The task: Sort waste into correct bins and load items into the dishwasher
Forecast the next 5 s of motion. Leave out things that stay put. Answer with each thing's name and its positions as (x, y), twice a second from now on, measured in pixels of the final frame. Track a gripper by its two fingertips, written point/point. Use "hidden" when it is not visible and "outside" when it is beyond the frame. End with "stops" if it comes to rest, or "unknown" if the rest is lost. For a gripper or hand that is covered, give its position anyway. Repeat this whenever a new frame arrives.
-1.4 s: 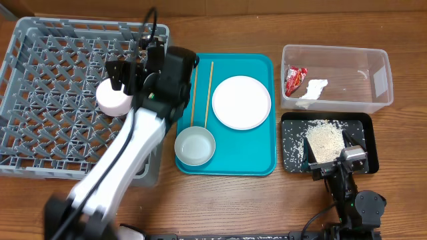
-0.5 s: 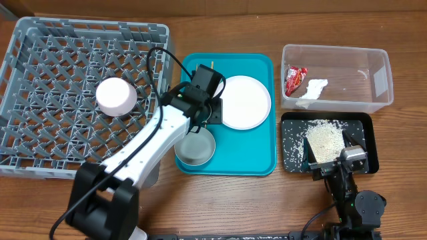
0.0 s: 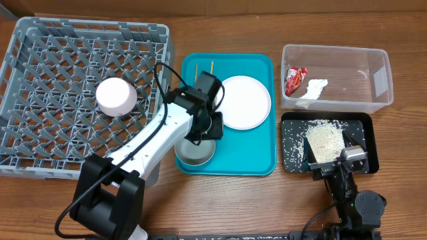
wooden chopstick: (194, 95) (194, 95) (194, 95) (185, 91) (164, 81) (150, 82) hidden hidden hidden hidden hidden
robot's left gripper: (206, 135)/(218, 135) (188, 113)/(210, 110) (187, 104)/(206, 104) (193, 110)/(193, 110) (170, 76)/(170, 76) (148, 90)/(150, 91) (146, 98)/(155, 98) (187, 87)/(204, 89) (200, 107)/(210, 108) (203, 110)/(203, 110) (166, 77)/(166, 77)

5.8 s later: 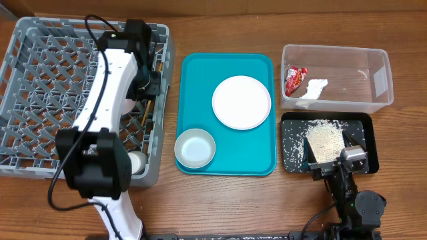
pale grey bowl: (195, 147) (195, 147) (195, 147) (195, 147) (195, 147) (195, 147) (195, 148) (201, 149) (195, 137) hidden hidden
robot's left gripper: (140, 97)/(151, 98) (155, 109)/(173, 112) (167, 141)/(180, 143) (186, 144)/(193, 146) (213, 149)/(220, 152) (177, 141)/(189, 144) (171, 145)/(182, 146) (181, 144)/(183, 145) (172, 131)/(172, 131) (85, 90)/(85, 90) (26, 97)/(26, 97)

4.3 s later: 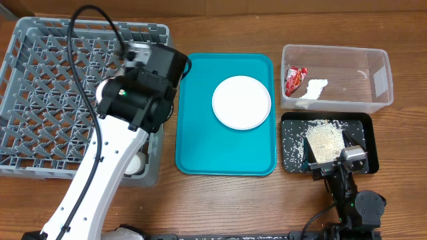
pale grey bowl: hidden hidden (39, 87) (43, 85) (48, 83) (57, 78) (69, 85) (75, 89) stops
white round plate: (242, 103) (242, 103) (242, 103) (242, 103) (242, 103) (242, 103) (242, 103) (242, 103) (242, 103) (240, 104) (224, 97)
robot's left gripper: (112, 89)/(112, 89) (32, 93)/(32, 93) (32, 94)/(32, 94) (33, 74)/(33, 75) (39, 76)/(39, 76) (58, 68)/(64, 72) (69, 55)/(89, 65) (125, 65)/(153, 70) (199, 103)/(220, 105) (207, 103)/(220, 102) (200, 108)/(200, 108)

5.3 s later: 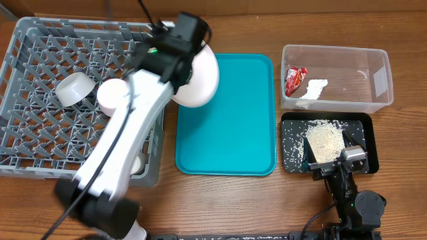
white round plate: (192, 74) (139, 48) (133, 64) (132, 88) (133, 113) (133, 117) stops
robot's left gripper: (154, 68)/(155, 68) (108, 59)/(108, 60) (111, 69)/(111, 69) (109, 87)/(109, 87) (96, 90)/(125, 94) (81, 77)/(125, 72) (54, 148)/(109, 136) (77, 147)/(128, 143) (140, 100)/(183, 114) (148, 131)/(184, 145) (152, 140)/(185, 152)

